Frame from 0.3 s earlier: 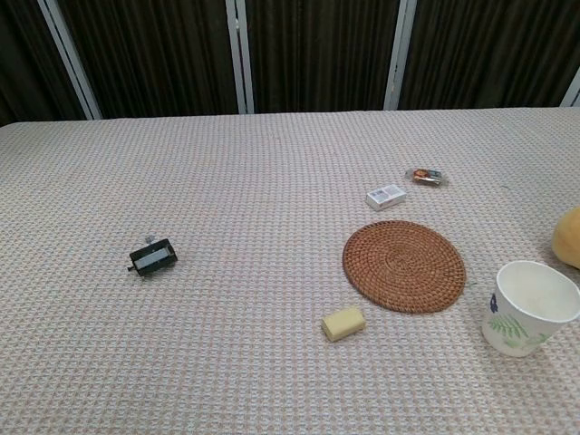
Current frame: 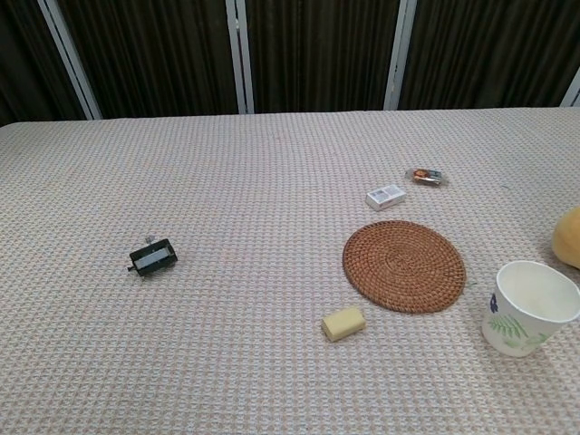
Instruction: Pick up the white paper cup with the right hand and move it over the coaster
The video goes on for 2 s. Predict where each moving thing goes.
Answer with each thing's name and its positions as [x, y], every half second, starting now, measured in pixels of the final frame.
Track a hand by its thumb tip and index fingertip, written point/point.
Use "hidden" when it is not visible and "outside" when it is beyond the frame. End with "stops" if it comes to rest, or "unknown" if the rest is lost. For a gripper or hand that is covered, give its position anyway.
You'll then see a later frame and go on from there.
white paper cup with leaf print: [529, 308] [529, 308] [529, 308] [488, 266] [456, 233]
right robot hand: outside outside [555, 342]/[475, 244] [500, 283]/[444, 212] [457, 237]/[420, 187]

